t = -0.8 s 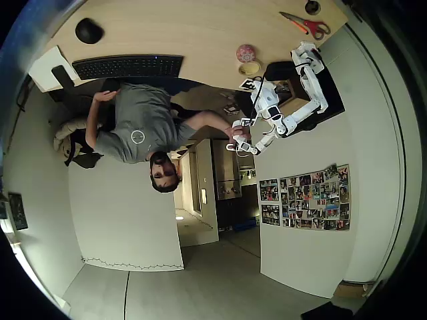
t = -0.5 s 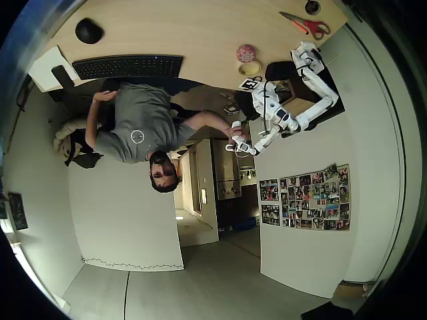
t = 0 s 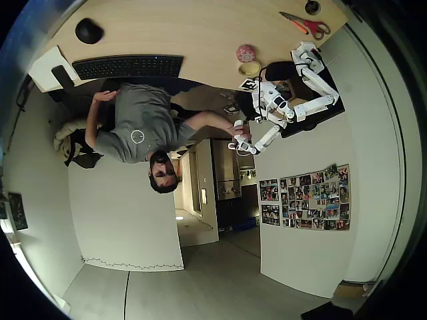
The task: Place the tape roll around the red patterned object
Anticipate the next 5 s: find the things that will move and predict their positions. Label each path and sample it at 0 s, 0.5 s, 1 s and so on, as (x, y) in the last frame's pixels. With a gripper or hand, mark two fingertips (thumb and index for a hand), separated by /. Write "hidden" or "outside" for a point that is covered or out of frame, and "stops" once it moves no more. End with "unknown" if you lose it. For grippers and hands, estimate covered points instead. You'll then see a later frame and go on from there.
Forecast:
masking tape roll: (250, 68) (250, 68) (250, 68) (250, 68) (251, 71) (255, 77) (259, 63) (253, 60) (249, 57) (250, 54) (250, 53)
white robot gripper: (258, 81)/(254, 83) (256, 81)/(250, 81) (253, 75)/(248, 79) (252, 70)/(251, 73) (256, 76)/(253, 78) (259, 82)/(256, 85) (259, 71)/(256, 73) (253, 69)/(251, 73) (247, 69)/(246, 74) (244, 73)/(243, 82) (256, 78)/(252, 82)
hand on the right: (232, 143)/(237, 134) (228, 139)/(233, 132) (223, 133)/(229, 125) (223, 127)/(228, 122) (230, 133)/(234, 128) (234, 136)/(238, 131) (229, 133)/(233, 125) (224, 137)/(229, 129) (220, 140)/(226, 132) (221, 142)/(227, 133) (230, 145)/(235, 136)

